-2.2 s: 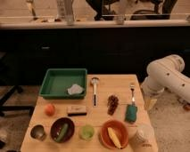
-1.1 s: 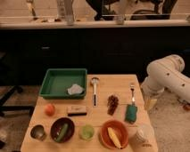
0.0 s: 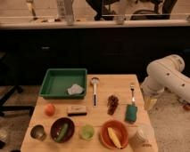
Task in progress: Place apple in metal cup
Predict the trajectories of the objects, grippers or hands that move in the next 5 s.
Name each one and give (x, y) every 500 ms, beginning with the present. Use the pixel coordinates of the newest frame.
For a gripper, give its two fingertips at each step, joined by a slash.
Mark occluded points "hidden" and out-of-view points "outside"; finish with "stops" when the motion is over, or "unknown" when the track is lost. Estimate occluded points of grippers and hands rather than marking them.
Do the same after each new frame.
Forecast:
robot's right gripper: (146, 109)/(141, 88) (146, 109)/(141, 88) (146, 109)/(141, 88) (146, 109)/(141, 88) (146, 111)/(136, 89) (141, 114)/(125, 94) (132, 117)/(113, 101) (127, 119)/(108, 103) (127, 120)/(107, 104) (123, 119)/(103, 105) (114, 113)/(94, 101)

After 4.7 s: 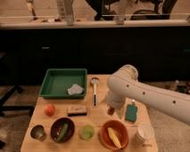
robot's right gripper: (120, 117)/(100, 103) (111, 112)/(91, 101) (102, 110)/(83, 102) (96, 110)/(75, 104) (96, 110)/(76, 104) (93, 109)/(73, 104) (85, 107)/(64, 104) (79, 106)/(57, 104) (72, 106)/(51, 106) (65, 106)/(44, 107) (58, 107)/(37, 109)

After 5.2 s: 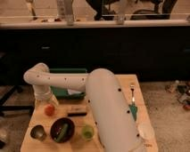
red apple: (50, 110) (50, 110) (50, 110) (54, 111) (52, 110) (50, 111) (48, 114) (46, 118) (43, 122) (38, 126) (35, 130)
robot's right gripper: (57, 107)/(36, 110) (58, 108)/(37, 112) (61, 109)/(41, 112) (58, 111)/(48, 112) (52, 110)/(51, 110) (50, 111)/(48, 111) (48, 114)/(47, 114) (46, 118)/(44, 118) (43, 123)/(41, 123) (37, 127)/(36, 127) (34, 130)/(32, 130)

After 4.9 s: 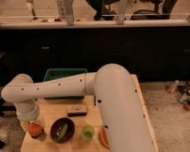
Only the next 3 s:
robot's right gripper: (34, 129)/(33, 130) (32, 132)/(31, 132) stops

